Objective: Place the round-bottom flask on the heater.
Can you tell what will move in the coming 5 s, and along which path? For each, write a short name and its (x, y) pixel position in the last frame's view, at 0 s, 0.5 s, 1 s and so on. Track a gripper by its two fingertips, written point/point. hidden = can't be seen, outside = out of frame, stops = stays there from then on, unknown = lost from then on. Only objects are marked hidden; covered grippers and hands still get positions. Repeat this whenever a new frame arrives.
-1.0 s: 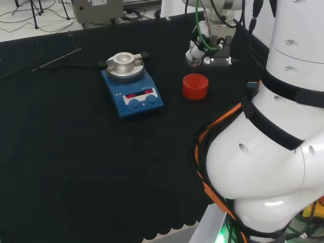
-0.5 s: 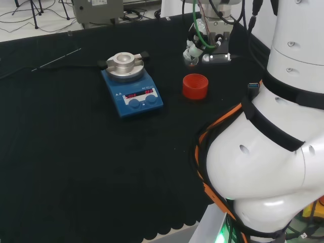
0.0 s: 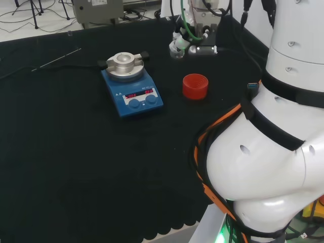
clear glass round-bottom flask: (177, 50) (159, 48) (143, 47) (132, 46) (126, 47) (121, 49) (122, 52) (123, 54) stops
robot gripper: (175, 47)/(177, 38) (157, 44)/(159, 35) (141, 43)/(142, 34) (129, 41)/(130, 33) (124, 43)/(124, 35) (118, 45)/(118, 36) (120, 48)/(119, 39) (121, 50)/(120, 41) (121, 51)/(120, 42) (118, 49)/(119, 40) (115, 47)/(118, 37)

